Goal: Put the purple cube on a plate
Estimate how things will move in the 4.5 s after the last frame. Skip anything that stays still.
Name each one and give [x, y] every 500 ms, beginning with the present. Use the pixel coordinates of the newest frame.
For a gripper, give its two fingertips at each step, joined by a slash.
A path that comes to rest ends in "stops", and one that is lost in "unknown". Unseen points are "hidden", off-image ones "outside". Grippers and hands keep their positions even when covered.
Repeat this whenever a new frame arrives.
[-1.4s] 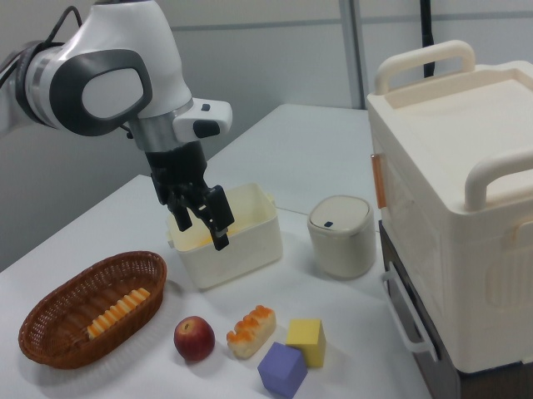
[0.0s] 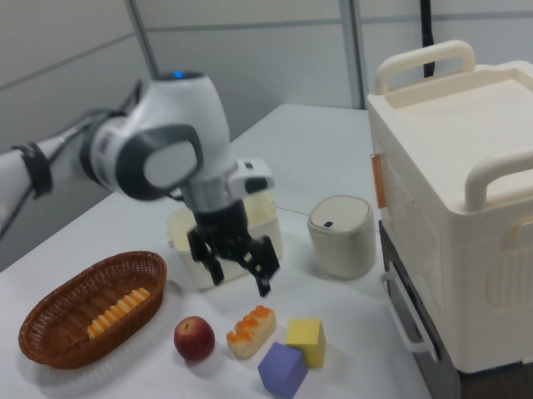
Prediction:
gripper: [264, 292]/[221, 281] [291, 349]/[249, 336] [300, 375]/[259, 362] [301, 384]/[276, 375] outside outside outside outside [287, 308]/[254, 292] [235, 251]/[203, 240]

